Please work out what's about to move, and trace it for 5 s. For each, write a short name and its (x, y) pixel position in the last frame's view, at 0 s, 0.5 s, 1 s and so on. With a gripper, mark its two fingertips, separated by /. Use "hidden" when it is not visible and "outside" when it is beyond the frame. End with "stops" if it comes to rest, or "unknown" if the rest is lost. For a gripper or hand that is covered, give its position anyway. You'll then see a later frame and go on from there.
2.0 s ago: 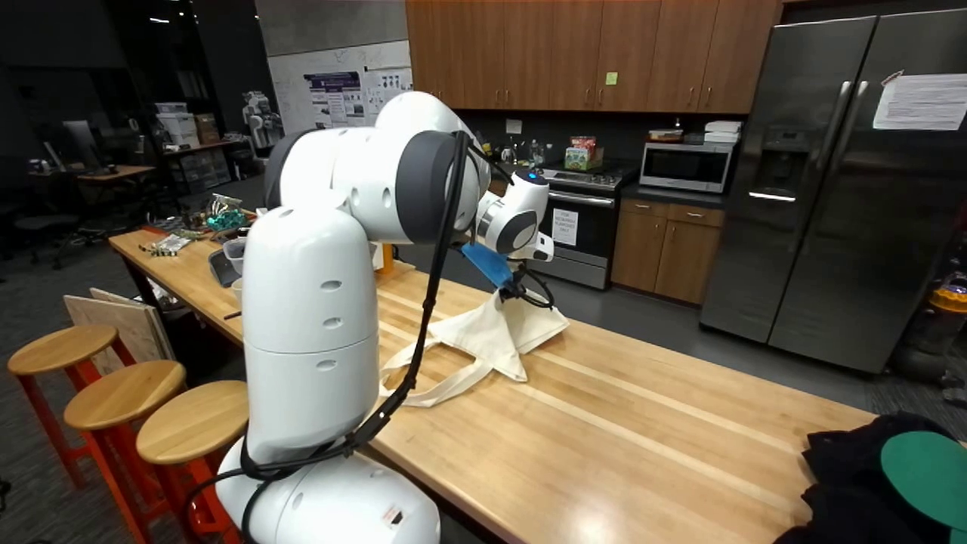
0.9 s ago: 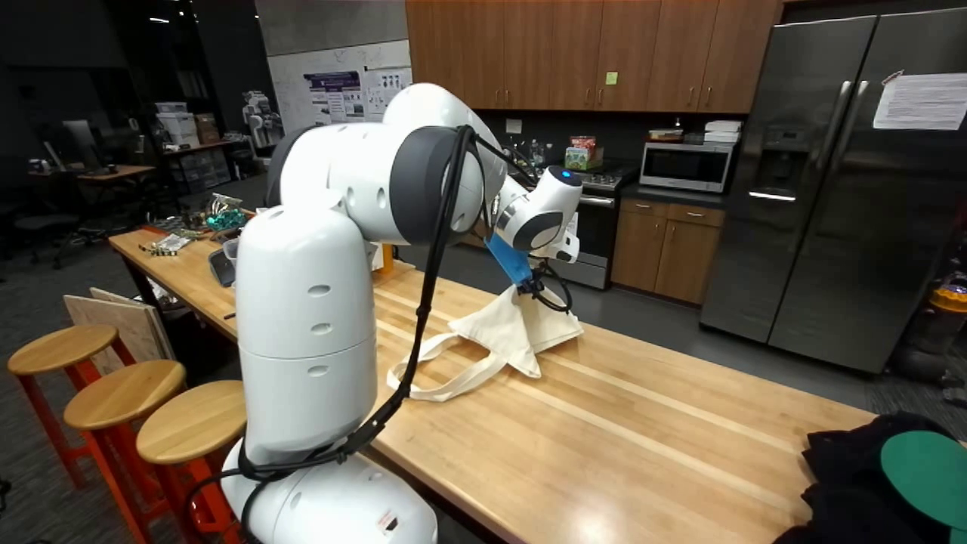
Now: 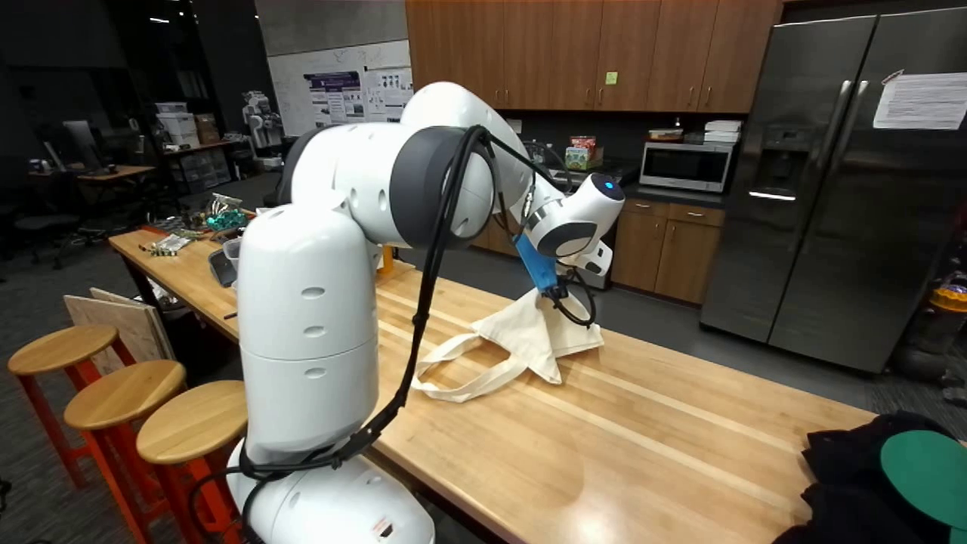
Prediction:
cream canvas tote bag: (527, 342) (541, 345) (553, 348) (564, 351) (562, 349) (548, 343) (530, 339) (515, 338) (499, 337) (483, 337) (476, 338)
gripper: (537, 296)/(537, 295) (554, 298)/(553, 296) (567, 298)/(566, 297) (583, 299)/(582, 298) (584, 302)/(584, 301) (559, 295)/(559, 294) (537, 293)/(537, 292) (521, 296)/(521, 295) (504, 295)/(503, 294) (488, 293)/(487, 292) (472, 292)/(472, 291)

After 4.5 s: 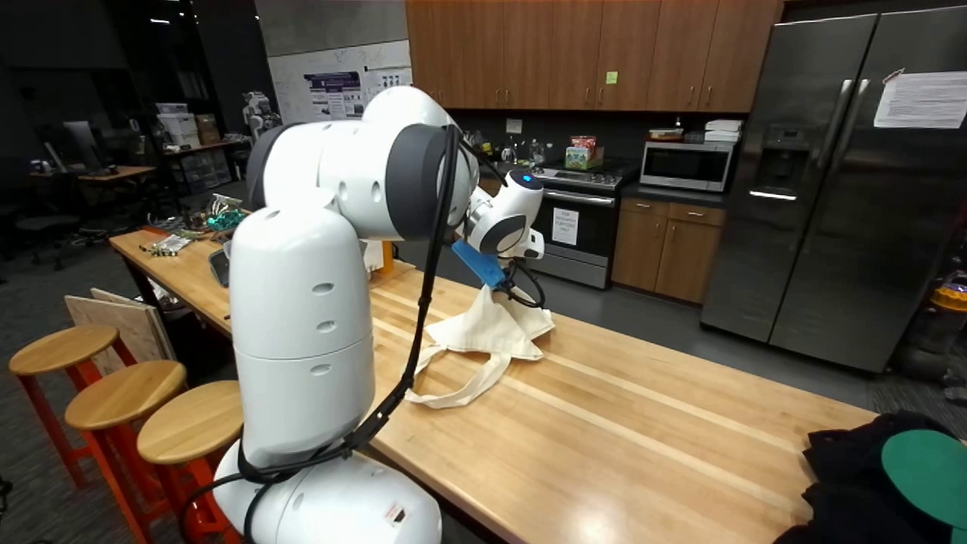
cream canvas tote bag: (482, 337) (476, 338) (469, 340) (470, 344) (473, 349) (475, 354) (484, 358) (492, 360) (502, 361) (513, 363) (528, 365)
gripper: (487, 293)/(486, 292) (472, 292)/(471, 291) (471, 301)/(471, 300) (481, 310)/(480, 309) (488, 321)/(488, 320) (492, 330)/(491, 329) (504, 337)/(503, 336) (511, 340)/(510, 338) (519, 338)/(519, 336) (530, 336)/(529, 335) (544, 336)/(543, 334)

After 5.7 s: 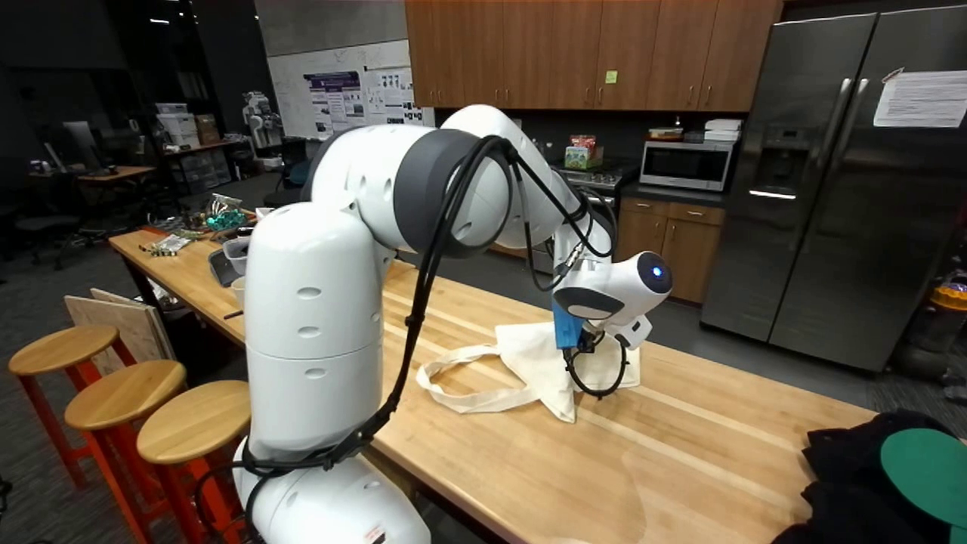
cream canvas tote bag: (551, 366) (563, 367) (570, 367) (576, 367) (579, 363) (572, 356) (559, 345) (539, 334) (527, 330) (516, 329) (506, 329)
gripper: (568, 336)/(568, 335) (582, 341)/(582, 339) (588, 336)/(588, 335) (595, 339)/(595, 338) (596, 330)/(596, 328) (587, 316)/(587, 315) (571, 299)/(571, 298) (548, 285)/(547, 283) (536, 281)/(535, 280) (520, 280)/(519, 279) (509, 282)/(509, 281)

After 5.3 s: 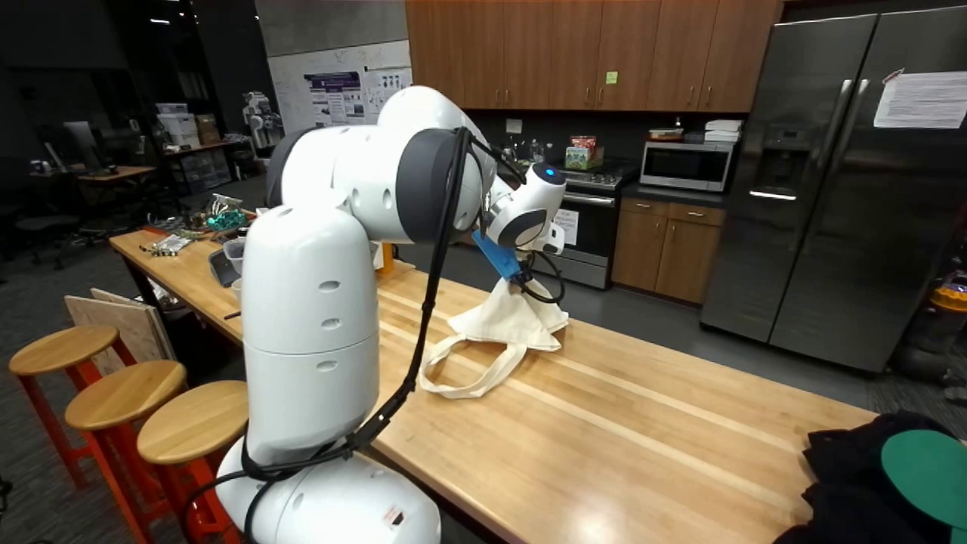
cream canvas tote bag: (500, 329) (490, 330) (484, 331) (481, 332) (479, 334) (479, 337) (480, 340) (480, 344) (482, 347) (486, 349) (500, 351)
gripper: (505, 284)/(504, 283) (496, 286)/(495, 285) (489, 288)/(489, 287) (488, 288)/(487, 287) (486, 290)/(485, 289) (487, 296)/(487, 295) (493, 301)/(492, 300) (496, 307)/(495, 306) (497, 314)/(496, 313) (503, 319)/(502, 318) (517, 321)/(516, 320)

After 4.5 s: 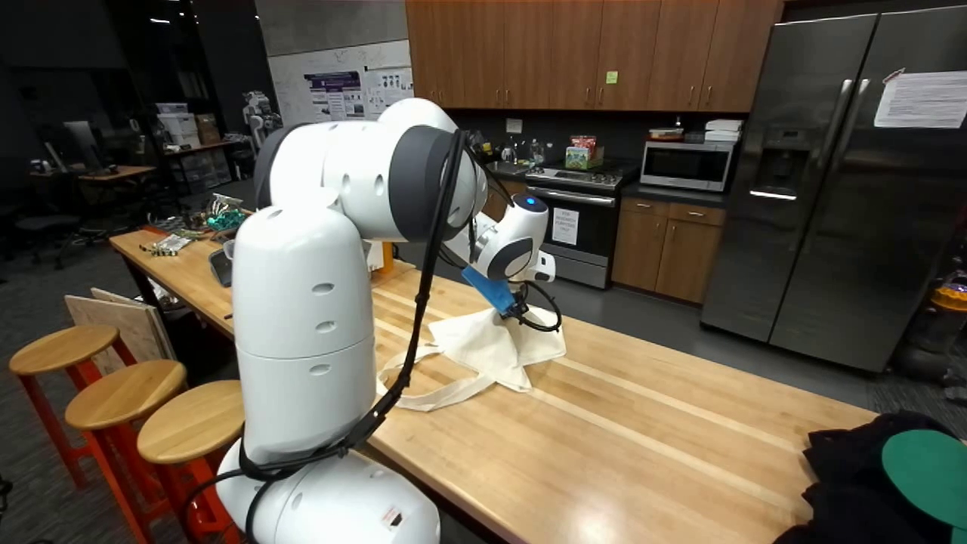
cream canvas tote bag: (485, 349) (500, 351) (512, 353) (525, 354) (537, 353) (546, 352) (553, 351) (554, 350) (553, 347) (547, 343) (534, 338)
gripper: (502, 319)/(501, 318) (516, 321)/(515, 320) (528, 320)/(528, 319) (540, 317)/(540, 315) (554, 312)/(554, 311) (563, 307)/(563, 306) (570, 305)/(569, 304) (571, 304)/(570, 302) (567, 300)/(567, 299) (561, 295)/(561, 294) (545, 288)/(544, 287)

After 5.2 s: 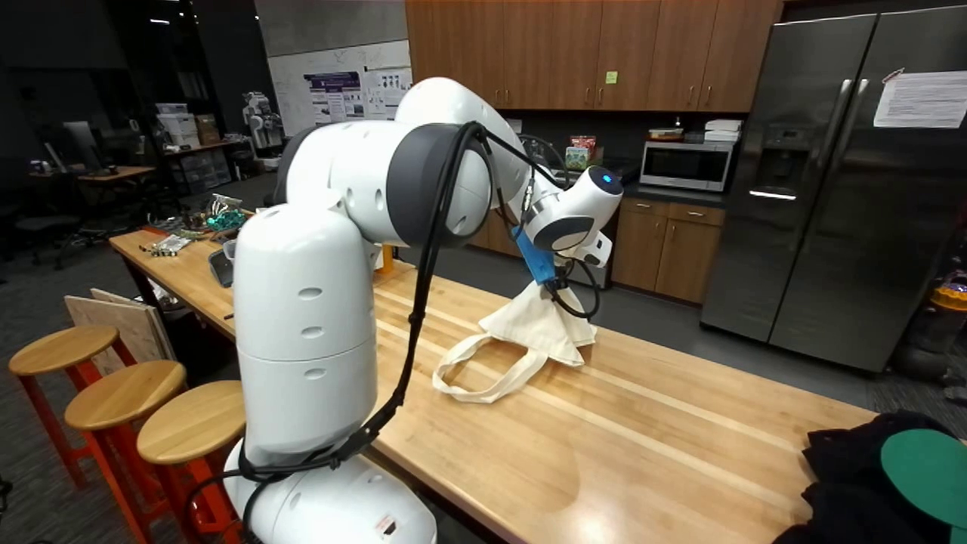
cream canvas tote bag: (527, 335) (515, 331) (504, 330) (499, 329) (495, 329) (492, 329) (491, 329) (488, 329) (484, 329) (476, 329) (472, 329)
gripper: (539, 286)/(538, 285) (523, 283)/(522, 282) (511, 283)/(511, 282) (507, 283)/(506, 282) (503, 284)/(502, 283) (499, 284)/(498, 283) (498, 283)/(497, 282) (497, 283)/(496, 282) (492, 285)/(491, 284) (484, 287)/(483, 287) (478, 288)/(477, 287)

